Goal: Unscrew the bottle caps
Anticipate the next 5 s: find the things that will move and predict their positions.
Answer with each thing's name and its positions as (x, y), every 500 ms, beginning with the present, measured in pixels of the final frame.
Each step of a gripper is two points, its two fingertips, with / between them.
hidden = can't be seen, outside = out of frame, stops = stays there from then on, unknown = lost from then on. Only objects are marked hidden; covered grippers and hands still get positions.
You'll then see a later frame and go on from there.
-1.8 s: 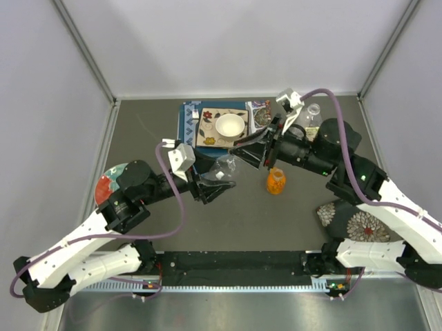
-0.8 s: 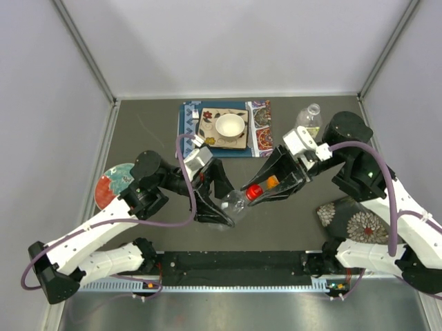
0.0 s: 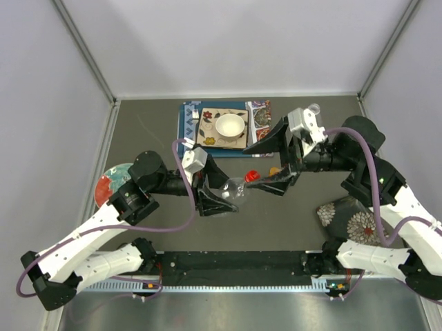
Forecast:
small clear plastic bottle: (231, 194) (221, 164) (211, 154) (207, 150) (207, 150) (208, 155) (220, 179) (224, 205) (226, 201) (227, 190) (225, 176)
red bottle cap: (252, 177) (236, 142) (221, 130) hidden hidden hidden (235, 157) (244, 188) (247, 186) (247, 173) (246, 158)
robot's left gripper: (240, 188)/(238, 207) (225, 158)/(234, 174) (208, 146)/(223, 158) (202, 144)/(219, 154) (201, 144)/(218, 154) (206, 148)/(221, 160) (233, 176)/(232, 197) (237, 202)/(225, 220) (238, 199)/(228, 217) (238, 189)/(232, 208) (237, 176)/(236, 195)
robot's right gripper: (245, 182)/(243, 152) (247, 125)/(265, 117) (223, 120)/(245, 118) (207, 119)/(228, 119) (208, 121)/(217, 121) (209, 127)/(215, 125) (231, 165)/(231, 157) (241, 198)/(236, 189) (243, 197)/(237, 185) (239, 190)/(232, 161) (232, 134)/(244, 117)

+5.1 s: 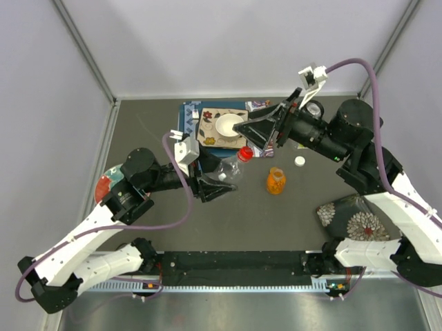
small clear plastic bottle: (225, 172) (218, 157) (213, 150) (213, 150) (213, 150) (219, 167) (226, 183) (228, 185) (230, 190) (212, 170) (194, 164)
red bottle cap: (245, 154) (231, 135) (221, 128) hidden hidden hidden (247, 167) (253, 171) (255, 176) hidden hidden
robot's left gripper: (234, 167)/(237, 186) (217, 147)/(231, 161) (209, 142)/(225, 155) (208, 141)/(225, 154) (209, 143)/(225, 155) (224, 156)/(232, 174) (237, 179)/(233, 199) (239, 180)/(234, 200) (240, 187)/(233, 204) (215, 159)/(222, 176) (195, 158)/(206, 172)
robot's right gripper: (235, 126)/(249, 114) (224, 118)/(244, 114) (217, 121)/(236, 118) (216, 123)/(230, 121) (217, 124)/(224, 122) (226, 143)/(230, 136) (242, 174)/(242, 164) (248, 180)/(248, 169) (250, 186)/(246, 174) (268, 146)/(275, 143) (252, 176)/(258, 174)

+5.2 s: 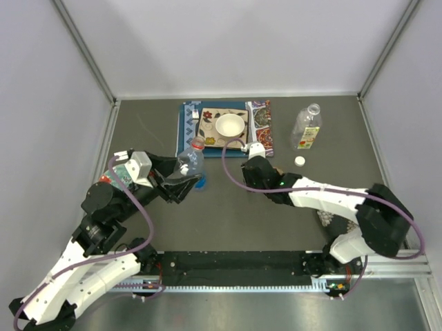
small clear plastic bottle: (189, 164) (190, 165) (190, 165) (197, 166) (205, 167) (208, 169) (221, 164) hidden hidden hidden hidden
robot's left gripper: (190, 158)/(202, 173) (189, 161)/(201, 174) (190, 161)/(202, 174) (196, 162)/(207, 175) (208, 163)/(218, 177) (212, 164)/(221, 179) (206, 159)/(221, 179) (164, 154)/(188, 168) (155, 161)/(179, 174) stops
robot's right gripper: (247, 180)/(252, 177) (240, 186)/(245, 184) (237, 189)/(249, 185) (231, 128)/(250, 125) (225, 145)/(239, 137) (214, 155)/(222, 149) (223, 149)/(229, 146) (240, 141)/(248, 139) (241, 148)/(248, 146) (240, 150)/(247, 149) (239, 154)/(250, 152)

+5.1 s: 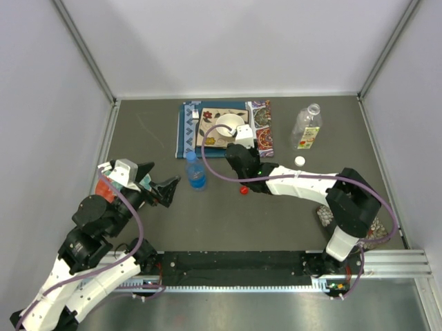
blue-labelled water bottle: (195, 171) (195, 171) (195, 171) (195, 171) (195, 171) (195, 171) (199, 168) (211, 162) (223, 163) (222, 173) (219, 175)
blue bottle cap: (191, 156) (191, 156) (191, 156) (191, 156) hidden hidden hidden hidden (251, 137) (247, 141) (240, 142)
robot's left gripper: (154, 163)/(179, 175) (154, 163)/(179, 175) (154, 163)/(179, 175) (151, 162)/(177, 173) (132, 173)/(161, 171) (129, 178)/(157, 175) (131, 179)/(158, 177) (157, 158)/(182, 164) (212, 147)/(224, 171) (225, 157)/(232, 182) (231, 168)/(234, 185)
robot's right gripper: (239, 155)/(250, 153) (239, 156)/(252, 154) (238, 159)/(254, 155) (219, 131)/(241, 126) (183, 161)/(200, 148) (177, 163)/(193, 151) (186, 160)/(193, 155) (213, 135)/(222, 131) (233, 139)/(241, 136) (234, 146)/(240, 142) (228, 148)/(234, 144)

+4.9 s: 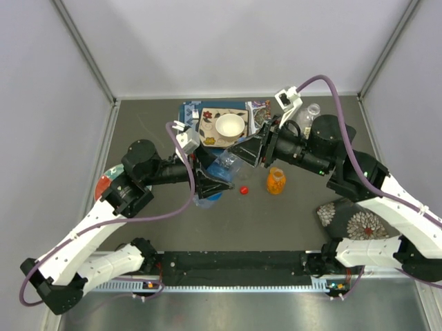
blue-labelled water bottle: (219, 176) (217, 170) (215, 165) (211, 163) (209, 161) (209, 169) (212, 192) (215, 207) (217, 199) (219, 179) (216, 165)
blue bottle cap: (241, 143) (236, 137) (232, 133) (229, 132) (227, 131) (225, 138) (232, 164) (242, 183) (240, 175) (241, 152) (234, 135)
robot's left gripper: (231, 168)/(234, 185) (228, 166)/(232, 183) (221, 154)/(233, 170) (212, 150)/(226, 163) (211, 149)/(226, 163) (210, 156)/(223, 171) (229, 187)/(228, 206) (232, 209)/(223, 224) (231, 195)/(226, 213) (229, 171)/(234, 187) (218, 154)/(231, 167)
robot's right gripper: (228, 147)/(234, 144) (226, 146)/(238, 139) (227, 127)/(241, 124) (224, 123)/(233, 122) (225, 124)/(231, 123) (218, 132)/(224, 129) (230, 167)/(230, 157) (245, 190)/(240, 179) (243, 185)/(238, 159) (243, 157)/(245, 130) (231, 126)/(246, 118)

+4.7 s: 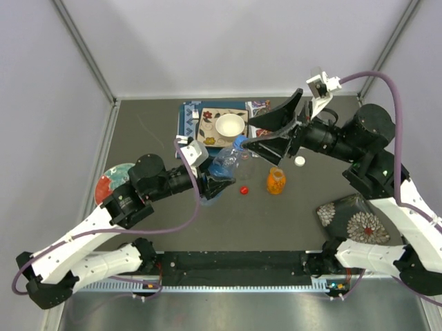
blue-labelled water bottle: (220, 172) (216, 163) (216, 161) (215, 165) (217, 189) (220, 207) (212, 196) (189, 178) (160, 169) (151, 168) (153, 170)
blue bottle cap: (241, 143) (232, 133) (230, 131) (230, 136) (242, 164) (250, 186) (260, 172) (266, 153) hidden hidden hidden
robot's left gripper: (227, 164)/(235, 179) (215, 151)/(230, 163) (211, 149)/(227, 159) (211, 153)/(226, 164) (230, 183)/(233, 203) (233, 205)/(226, 223) (230, 195)/(227, 213) (184, 160)/(195, 175) (158, 155)/(173, 164) (152, 158)/(167, 166) (155, 159)/(170, 168)
robot's right gripper: (241, 141)/(248, 120) (223, 127)/(240, 123) (224, 124)/(235, 122) (223, 129)/(228, 127) (234, 170)/(233, 160) (246, 197)/(240, 186) (269, 174)/(268, 161) (246, 173)/(251, 168) (218, 196)/(223, 192) (203, 196)/(208, 192) (208, 199)/(214, 196)

